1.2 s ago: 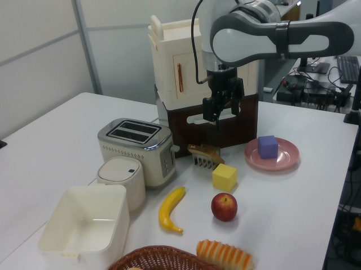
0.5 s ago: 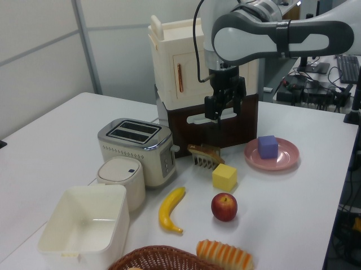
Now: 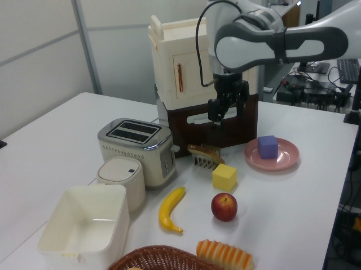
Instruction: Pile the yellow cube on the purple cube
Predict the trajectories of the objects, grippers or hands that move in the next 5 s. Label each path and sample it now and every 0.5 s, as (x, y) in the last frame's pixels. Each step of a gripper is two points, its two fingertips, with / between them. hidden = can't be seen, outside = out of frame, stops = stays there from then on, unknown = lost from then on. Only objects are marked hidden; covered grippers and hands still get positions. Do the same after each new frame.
yellow cube: (225, 177) (225, 177) (225, 177) (225, 177) (225, 177) (225, 177) (225, 177) (225, 177) (223, 165) (241, 134) (258, 125)
gripper: (240, 116)/(221, 130) (239, 131)/(221, 144) (242, 145)/(229, 162) (239, 153)/(228, 171) (235, 158)/(225, 176) (229, 160)/(219, 178) (226, 166)/(216, 181) (225, 169)/(217, 178) (224, 156)/(216, 166) (243, 123)/(232, 130) (268, 112)/(257, 117)

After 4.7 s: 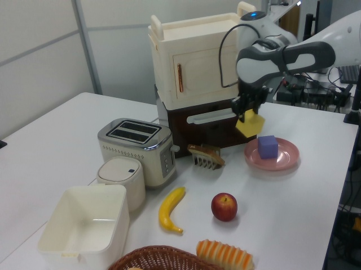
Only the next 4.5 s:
yellow cube: (250, 124) (262, 125) (271, 128) (270, 130) (269, 133) stops
gripper: (255, 115)/(243, 121) (271, 114)/(259, 119) (276, 120)/(264, 125) (275, 122)/(263, 127) (274, 125)/(262, 130) (278, 121)/(257, 130) (274, 104)/(252, 114) (220, 117)/(199, 132) (226, 120)/(206, 133) unknown

